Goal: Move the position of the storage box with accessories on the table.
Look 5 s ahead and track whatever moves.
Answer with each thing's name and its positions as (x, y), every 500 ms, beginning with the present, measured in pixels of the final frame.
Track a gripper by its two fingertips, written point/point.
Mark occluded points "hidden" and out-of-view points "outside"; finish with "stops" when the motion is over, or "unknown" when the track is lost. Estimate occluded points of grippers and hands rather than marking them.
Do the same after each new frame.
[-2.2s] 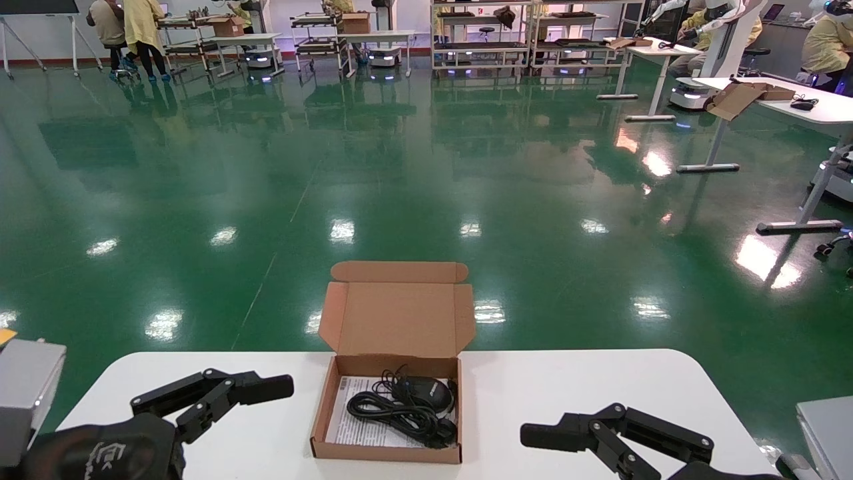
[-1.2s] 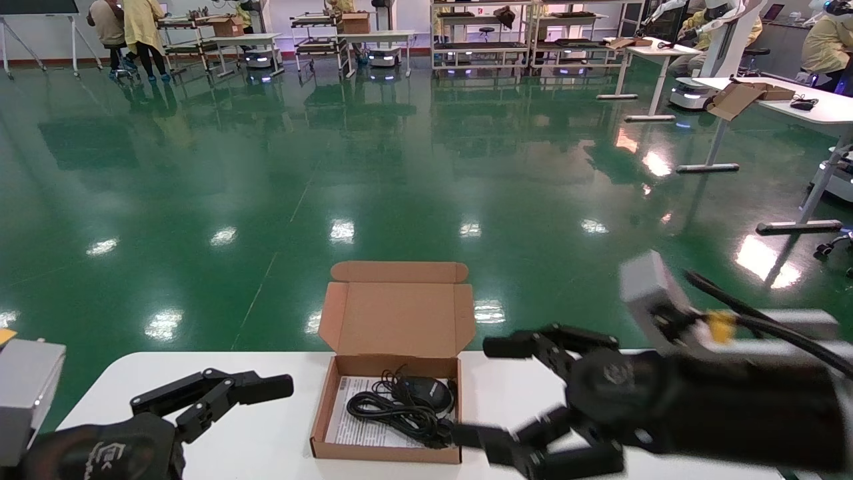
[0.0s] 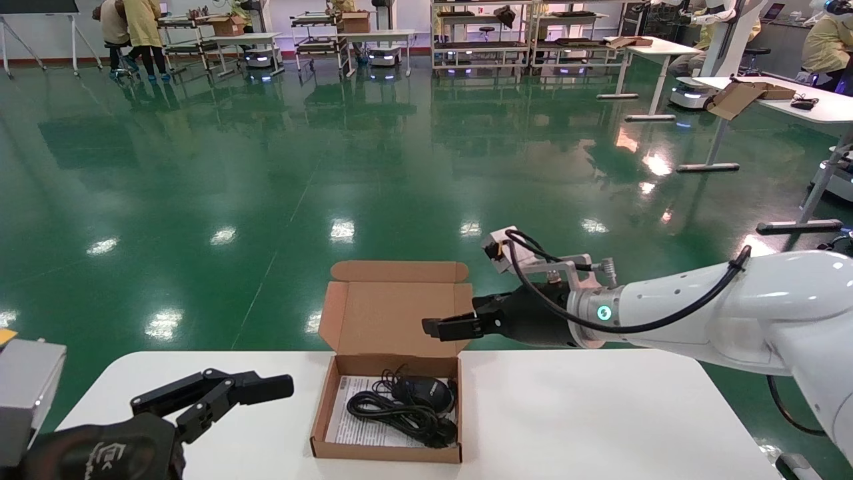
open cardboard box with accessories: (393, 363) (393, 363) (393, 363) (393, 363) (393, 363) (393, 363) (393, 363) (393, 363) (394, 363) (396, 365) (419, 334)
robot's right gripper: (426, 331)/(464, 311) (422, 335)/(461, 318) (455, 296)/(494, 301) (450, 321)/(491, 331) (437, 366)/(479, 373) (437, 399)/(479, 404) (440, 410)/(482, 416) (445, 415)/(482, 420) (453, 418)/(476, 420) (468, 422)/(475, 422) (490, 391)/(492, 391)

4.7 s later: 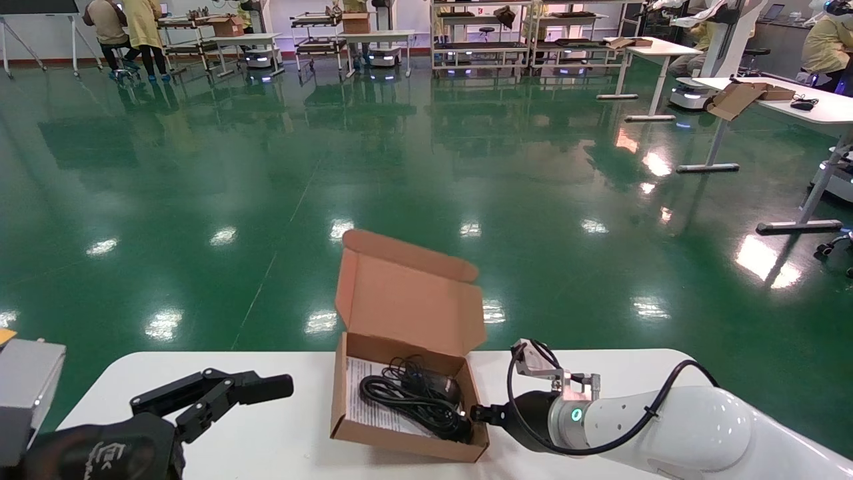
open cardboard box with accessories: (409, 348) (425, 325) (498, 263) (584, 300) (631, 332) (651, 353) (655, 357) (659, 361) stops
robot's right gripper: (474, 415)/(478, 415) (508, 367)/(510, 367) (580, 321)/(582, 322) (673, 340)/(676, 340) (721, 371)/(724, 371) (752, 402)/(754, 402) (757, 418)/(760, 418) (755, 414)/(758, 414) (749, 407)/(755, 407) (740, 383)/(761, 382) (722, 322)/(762, 321)

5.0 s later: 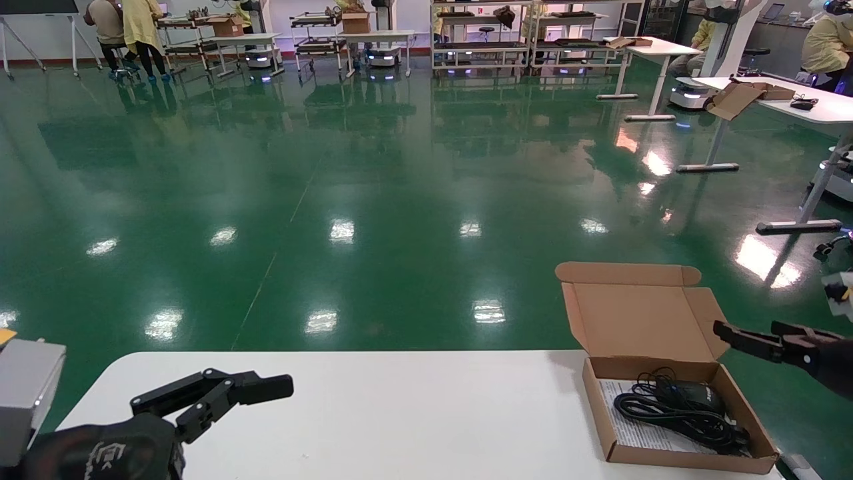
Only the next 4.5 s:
robot's right gripper: (722, 322)/(762, 321) (719, 258)/(764, 265) (687, 263)/(730, 266) (623, 279)/(656, 270) (575, 327)/(600, 295) (545, 453)/(557, 370) outside outside outside/(537, 479) outside/(537, 477)

